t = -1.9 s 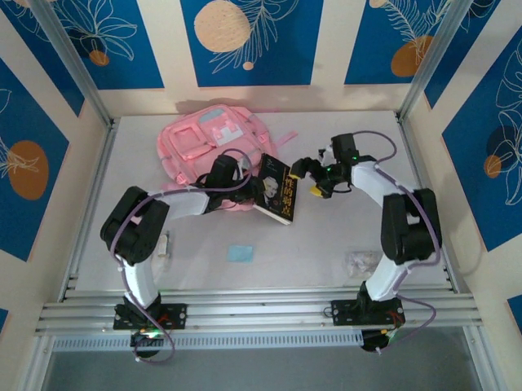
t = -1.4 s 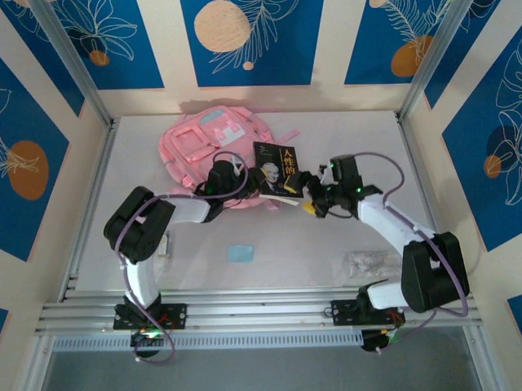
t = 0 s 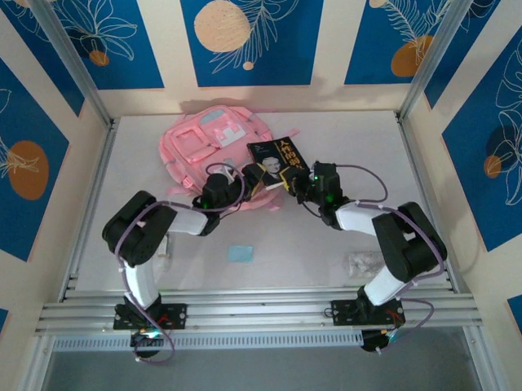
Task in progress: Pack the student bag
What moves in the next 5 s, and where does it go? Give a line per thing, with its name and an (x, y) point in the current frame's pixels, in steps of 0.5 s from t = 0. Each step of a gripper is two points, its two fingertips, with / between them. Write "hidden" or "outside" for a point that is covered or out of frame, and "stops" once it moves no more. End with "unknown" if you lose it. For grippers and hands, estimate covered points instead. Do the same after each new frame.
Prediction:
black book: (279, 162) (305, 153) (311, 153) (312, 156) (318, 156) (286, 166) (258, 161) (250, 160) hidden hidden hidden
pink backpack: (222, 156) (223, 156) (222, 156) (221, 155) (224, 156) (232, 157) stops
robot's left gripper: (259, 181)/(265, 169) (244, 166)/(262, 165) (232, 176)/(252, 183) (238, 178)/(238, 178) (236, 164)/(237, 165) (244, 151)/(244, 151) (246, 151)/(246, 151) (245, 151)/(245, 151) (245, 153)/(246, 153) (218, 170)/(231, 163) (190, 191)/(202, 182)
robot's right gripper: (282, 172)/(283, 175) (312, 159)/(314, 162) (319, 169)/(321, 171) (319, 169)/(321, 171) (324, 170)/(326, 172) (293, 179)/(295, 180) (254, 166)/(256, 168) (253, 160)/(260, 170) (288, 160)/(299, 171) (280, 177)/(301, 189) (262, 185)/(284, 193)

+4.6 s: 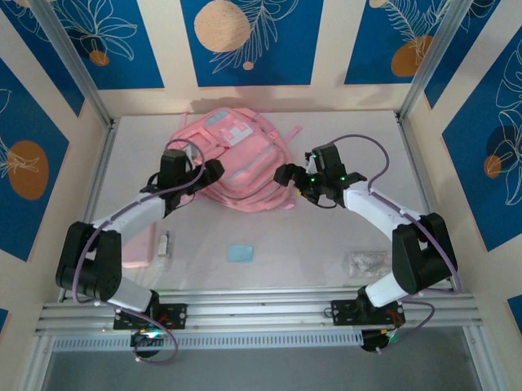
pink backpack: (233, 158) (234, 156) (234, 155) (237, 154) (245, 154) (250, 154) (251, 154) (253, 155) (256, 157) stops
robot's left gripper: (208, 175)/(222, 167) (190, 191)/(201, 182) (203, 178)/(203, 178) (214, 183)/(214, 182) (227, 180)/(227, 180) (229, 181)/(229, 181) (230, 182)/(230, 182) (231, 182)/(231, 182) (236, 187)/(236, 187) (233, 187)/(233, 187) (228, 166)/(228, 165)
robot's right gripper: (276, 179)/(297, 190) (260, 187)/(282, 195) (257, 186)/(278, 194) (266, 176)/(285, 185) (254, 189)/(270, 190) (235, 202)/(246, 202) (229, 196)/(238, 195) (233, 193)/(234, 193) (258, 210)/(259, 210) (289, 216)/(290, 216) (261, 222)/(262, 222)

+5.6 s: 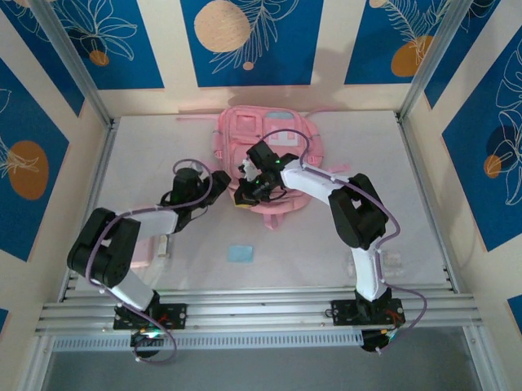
robot's left gripper: (223, 186)/(230, 177) (237, 190)/(238, 189) (238, 190)/(238, 190) (232, 186)/(233, 186) (215, 177)/(225, 168) (214, 199)/(223, 188) (231, 197)/(231, 197) stops
robot's right gripper: (236, 205)/(237, 205) (239, 213)/(239, 213) (280, 217)/(280, 217) (292, 209)/(293, 209) (247, 211)/(247, 211) (234, 200)/(234, 200) (248, 209)/(249, 209) (301, 196)/(301, 196) (319, 176)/(319, 176) (310, 182)/(319, 181) (299, 164)/(311, 164)

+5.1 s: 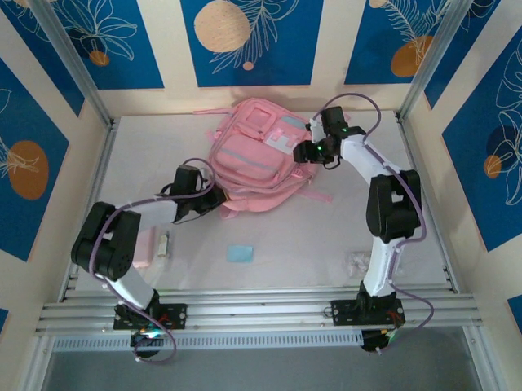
pink backpack: (262, 155) (261, 156) (258, 152) (257, 151) (248, 152) (239, 154) (230, 156) stops
robot's left gripper: (226, 198)/(226, 198) (223, 198)/(223, 198) (220, 187)/(220, 187) (198, 177)/(206, 173) (195, 184)/(207, 178) (241, 191)/(253, 187) (244, 189)/(255, 187) (234, 196)/(245, 192) (231, 190)/(237, 186) (222, 188)/(228, 185) (223, 185)/(231, 181)
robot's right gripper: (296, 158)/(309, 158) (288, 158)/(302, 160) (265, 170)/(277, 171) (296, 162)/(308, 166) (312, 157)/(325, 163) (311, 167)/(311, 168) (281, 189)/(281, 189) (276, 190)/(277, 191) (273, 191)/(273, 191) (275, 192)/(275, 192) (277, 192)/(277, 192)

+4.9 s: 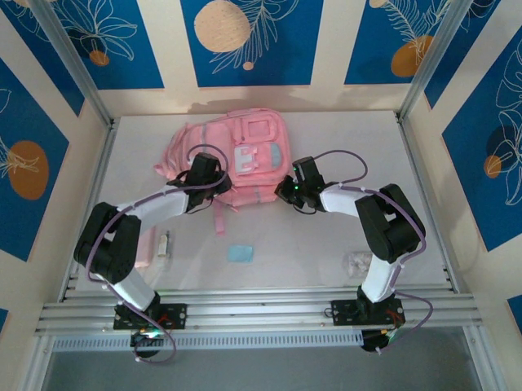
pink backpack: (228, 156) (228, 156) (228, 156) (228, 156) (228, 156) (228, 156) (228, 156) (227, 156) (229, 157) (232, 159) (237, 161)
robot's left gripper: (219, 184)/(227, 181) (232, 188)/(237, 185) (230, 194)/(236, 189) (232, 189)/(238, 184) (233, 188)/(241, 185) (233, 193)/(242, 190) (233, 189)/(237, 188) (231, 187)/(232, 187) (231, 186)/(231, 186) (229, 191)/(229, 191) (223, 195)/(223, 195)
robot's right gripper: (278, 192)/(278, 192) (277, 192)/(277, 192) (277, 192)/(277, 192) (277, 192)/(277, 192) (277, 192)/(277, 192) (276, 192)/(276, 192) (276, 192)/(276, 192) (275, 192)/(275, 192) (280, 191)/(281, 191) (286, 188)/(286, 189) (291, 188)/(291, 188)

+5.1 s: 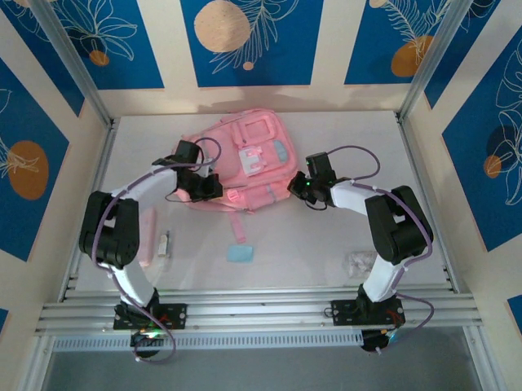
pink backpack: (238, 161) (244, 161) (253, 162) (261, 161) (266, 161) (270, 163) stops
robot's left gripper: (222, 195)/(222, 195) (210, 197)/(210, 197) (212, 198)/(212, 198) (238, 200)/(238, 200) (260, 201)/(260, 201) (243, 199)/(243, 199) (230, 195)/(230, 195) (265, 207)/(265, 207) (274, 202)/(274, 202) (233, 188)/(233, 188) (209, 169)/(213, 168)
robot's right gripper: (292, 187)/(292, 187) (296, 185)/(296, 185) (314, 171)/(314, 171) (312, 154)/(323, 161) (272, 185)/(281, 194) (279, 188)/(279, 188) (303, 182)/(303, 182) (313, 162)/(324, 172) (293, 176)/(302, 186) (297, 180)/(297, 180) (295, 175)/(302, 180)

